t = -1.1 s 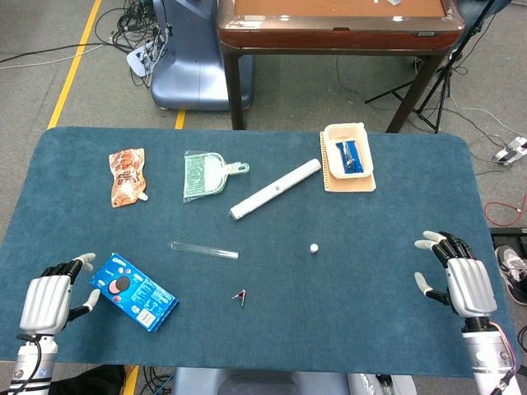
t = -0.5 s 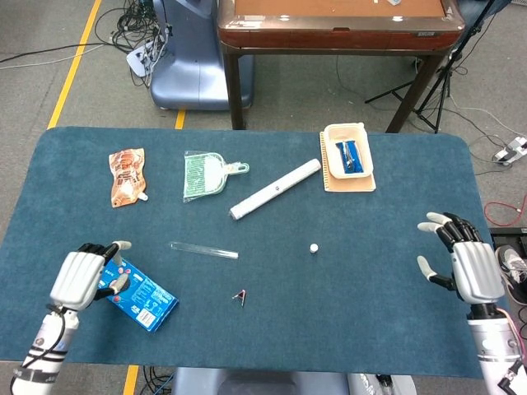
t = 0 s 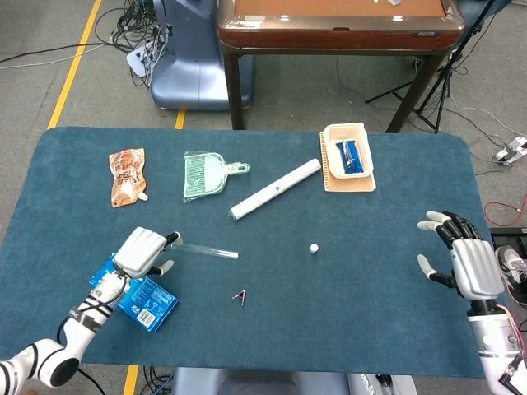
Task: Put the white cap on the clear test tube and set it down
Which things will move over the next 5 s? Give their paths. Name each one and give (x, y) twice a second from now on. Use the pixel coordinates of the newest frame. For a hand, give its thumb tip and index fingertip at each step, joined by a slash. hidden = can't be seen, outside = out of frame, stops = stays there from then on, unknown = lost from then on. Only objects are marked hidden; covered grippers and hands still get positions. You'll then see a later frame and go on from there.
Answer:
clear test tube: (204, 250) (204, 250) (204, 250) (204, 251) (201, 255) (189, 258) (183, 262) (182, 264) (183, 265) (182, 264) (184, 257)
small white cap: (314, 248) (314, 248) (314, 248) (314, 248) (314, 248) (314, 248) (314, 248) (314, 248) (314, 248) (313, 247) (311, 235)
left robot hand: (172, 263)/(179, 244) (193, 258)/(199, 242) (204, 257)/(206, 244) (207, 257)/(208, 247) (206, 260)/(205, 249) (196, 264)/(195, 252) (191, 268)/(189, 256) (190, 270)/(189, 258) (192, 271)/(190, 260) (191, 270)/(189, 258) (194, 262)/(192, 250)
right robot hand: (419, 256)/(417, 225) (418, 255)/(417, 224) (421, 256)/(419, 226) (419, 258)/(417, 230) (391, 259)/(386, 237) (349, 251)/(343, 236) (327, 251)/(321, 238) (318, 253)/(313, 241) (315, 253)/(311, 241) (314, 251)/(311, 241) (311, 239)/(309, 229)

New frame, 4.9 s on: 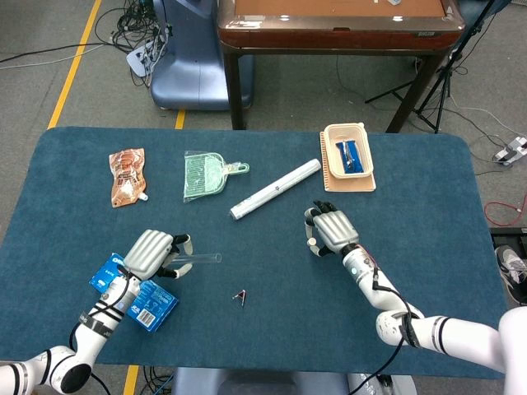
clear test tube: (181, 260) (199, 248) (217, 243) (224, 241) (226, 239) (222, 238) (221, 237) (226, 238) (222, 246) (224, 254) (233, 256)
small white cap: (311, 242) (299, 221) (279, 222) (268, 227) (262, 230) (258, 230) (258, 229) (262, 235) (258, 246) (259, 258) (266, 262)
left robot hand: (191, 265)/(189, 253) (210, 252)/(208, 240) (228, 247)/(225, 235) (233, 245)/(230, 233) (236, 243)/(233, 232) (236, 241)/(234, 230) (234, 241)/(232, 230) (234, 243)/(232, 231) (226, 251)/(226, 239) (226, 259)/(227, 248) (234, 261)/(237, 248)
right robot hand: (311, 246)/(310, 236) (300, 226)/(298, 215) (281, 228)/(277, 216) (270, 233)/(266, 222) (264, 235)/(260, 223) (259, 235)/(255, 224) (257, 235)/(254, 223) (256, 246)/(243, 214) (276, 239)/(261, 197) (309, 230)/(299, 187) (327, 230)/(317, 187)

